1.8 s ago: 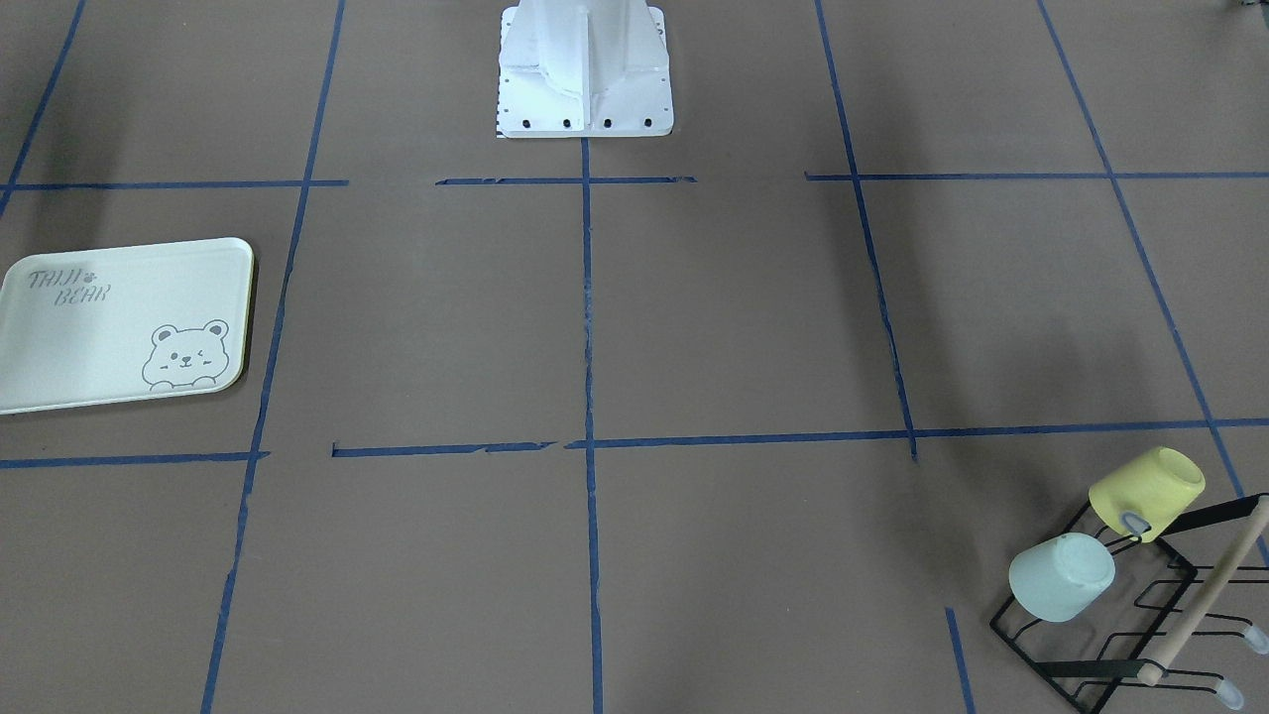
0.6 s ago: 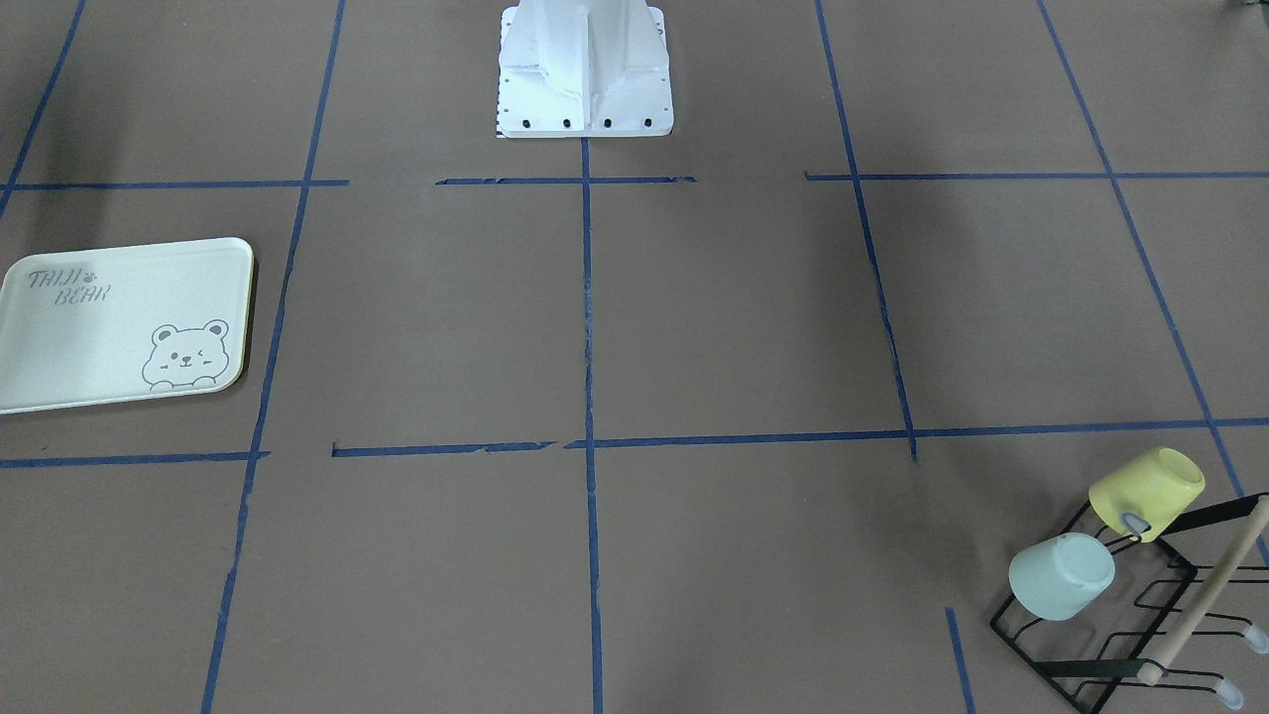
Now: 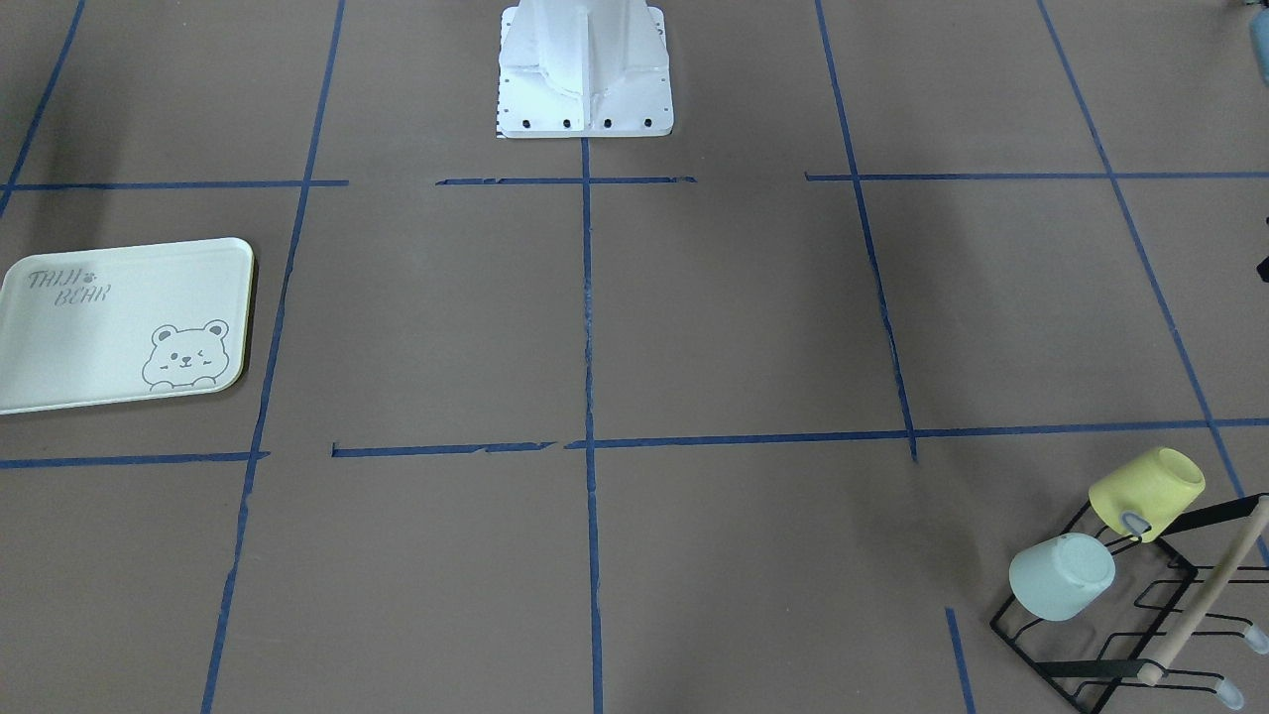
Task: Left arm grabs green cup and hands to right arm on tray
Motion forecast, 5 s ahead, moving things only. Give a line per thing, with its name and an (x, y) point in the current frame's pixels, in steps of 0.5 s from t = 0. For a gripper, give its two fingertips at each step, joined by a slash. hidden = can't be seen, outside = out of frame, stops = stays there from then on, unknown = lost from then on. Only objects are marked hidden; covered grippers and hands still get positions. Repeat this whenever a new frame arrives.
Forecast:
pale green cup: (1061, 575) (1061, 575) (1061, 575) (1061, 575) (1061, 575) (1061, 575) (1061, 575) (1061, 575) (1065, 573) (1092, 557) (1120, 542)
robot's left gripper: outside/(1264, 280) (1223, 397)/(1135, 379) (1159, 516)/(1064, 510) (1121, 581)/(1025, 580) (1125, 595)/(1032, 594) (1128, 590)/(1036, 587) (1127, 587)/(1035, 584) (1116, 583)/(1025, 580) (1101, 573)/(1019, 570) (1097, 570)/(1034, 567) (1162, 536)/(1092, 535)

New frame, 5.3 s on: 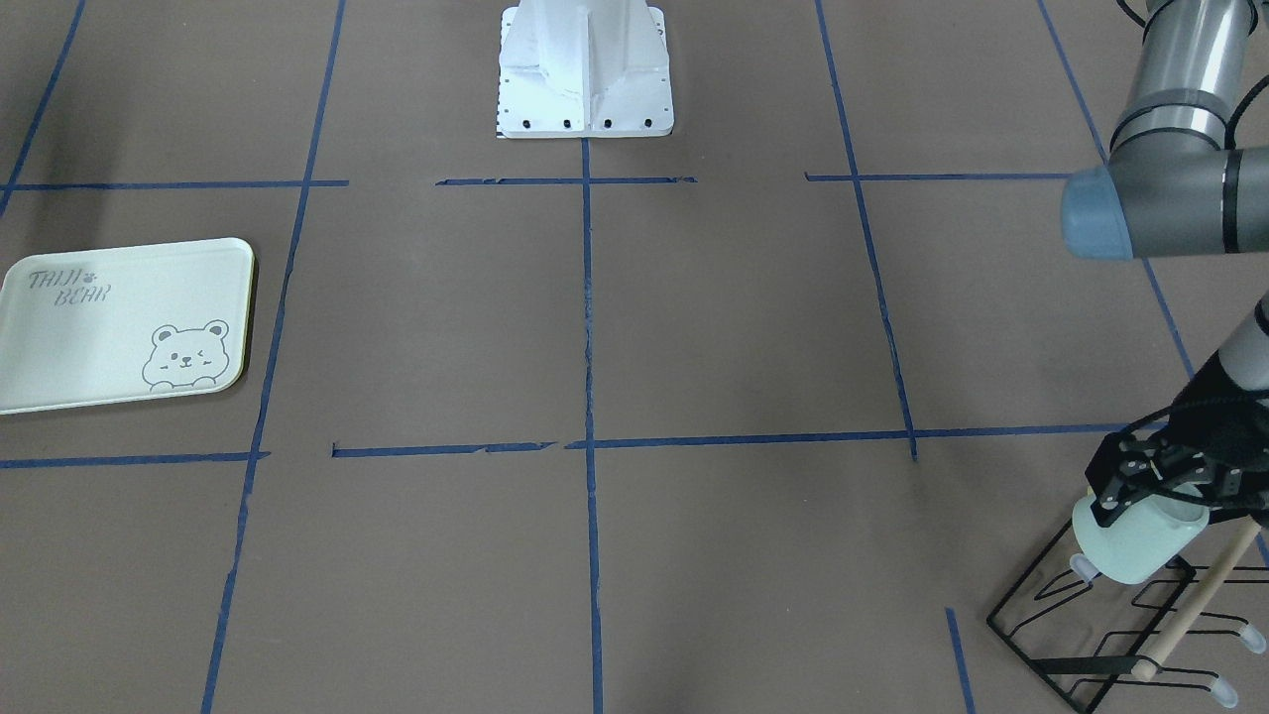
pale green cup: (1138, 532) (1034, 466) (930, 400) (832, 333) (756, 258) (680, 184) (651, 142) (624, 101) (609, 78) stops
robot's left gripper: (1172, 494)/(1100, 494) (1055, 447)/(1000, 452) (956, 403)/(912, 404) (842, 332)/(807, 323) (752, 256)/(725, 237) (686, 193)/(663, 163) (648, 129)/(633, 90) (611, 94)/(600, 53) stops
robot's right gripper: outside outside outside (134, 237)/(79, 273) (273, 166)/(245, 220) (381, 57)/(381, 130) (454, 0)/(467, 77) (497, 16)/(505, 90) (544, 25)/(544, 97) (559, 30)/(556, 96) (567, 24)/(563, 89)

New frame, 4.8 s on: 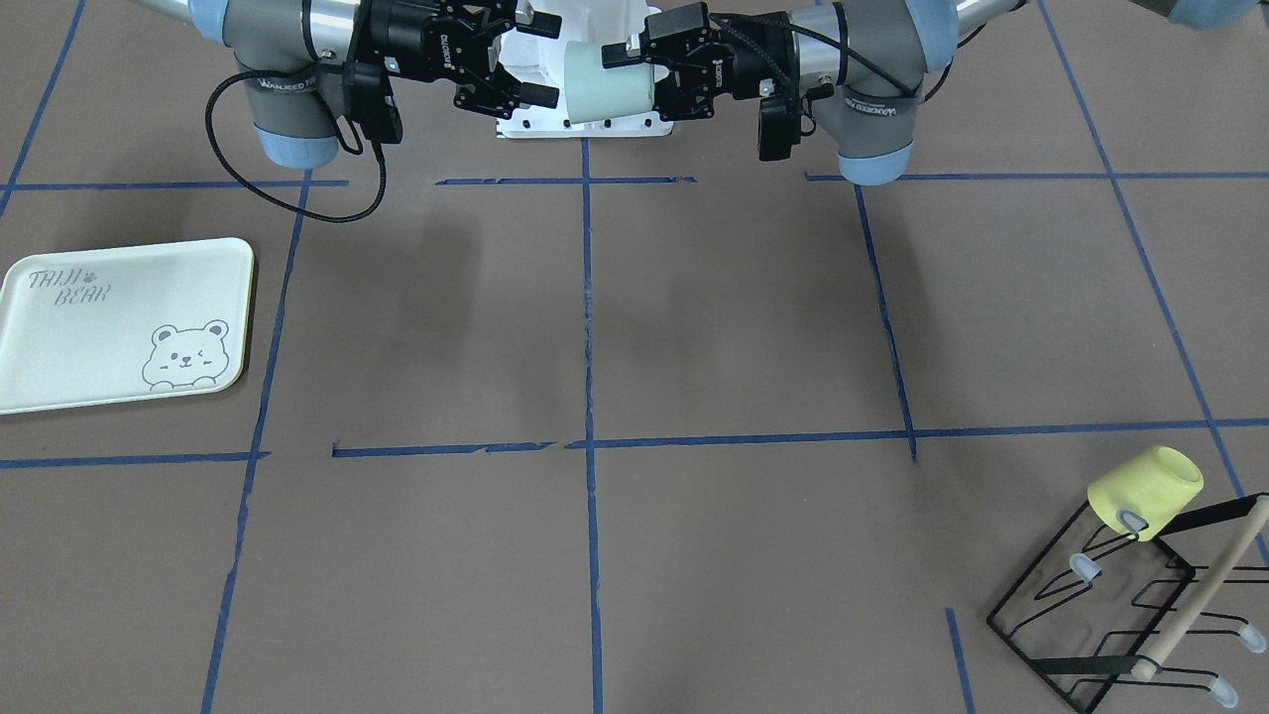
pale green cup: (609, 79) (609, 81) (609, 82) (608, 82) (602, 78) (601, 77) (598, 85) (593, 97) (589, 108) (541, 174) (464, 279)
robot's left gripper: (608, 100)/(597, 60) (608, 99)/(597, 60) (608, 99)/(597, 60) (607, 97)/(596, 58) (600, 92)/(589, 50) (599, 90)/(589, 50) (608, 96)/(595, 43) (620, 131)/(607, 82) (676, 233)/(657, 198) (790, 338)/(745, 329) (965, 354)/(893, 348)
robot's right gripper: (565, 27)/(561, 92) (574, 23)/(570, 85) (591, 39)/(587, 76) (593, 49)/(591, 65) (593, 48)/(591, 65) (590, 51)/(589, 60) (588, 51)/(588, 55) (588, 48)/(588, 51) (583, 73)/(582, 76) (542, 196)/(540, 198) (415, 296)/(413, 297)

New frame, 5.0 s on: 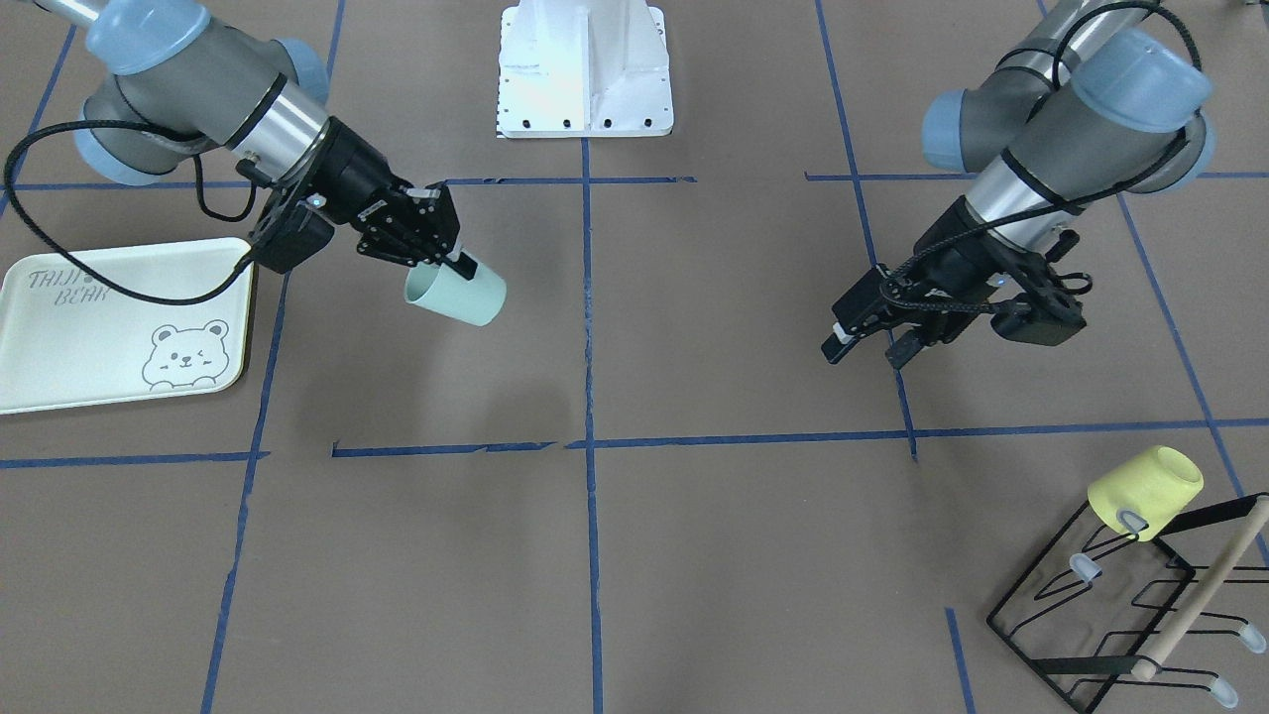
pale green cup: (456, 290) (302, 286) (148, 283) (67, 294) (69, 320) (86, 324) (97, 327) stops
robot's left gripper: (984, 350)/(910, 342) (1203, 290)/(1111, 274) outside/(1265, 195) outside outside outside outside outside outside stops
robot's right gripper: (402, 297)/(399, 298) (226, 265)/(222, 266) (115, 272)/(111, 272) (93, 272)/(89, 273) (99, 311)/(96, 312) (122, 320)/(98, 323) (113, 292)/(36, 303) outside outside stops

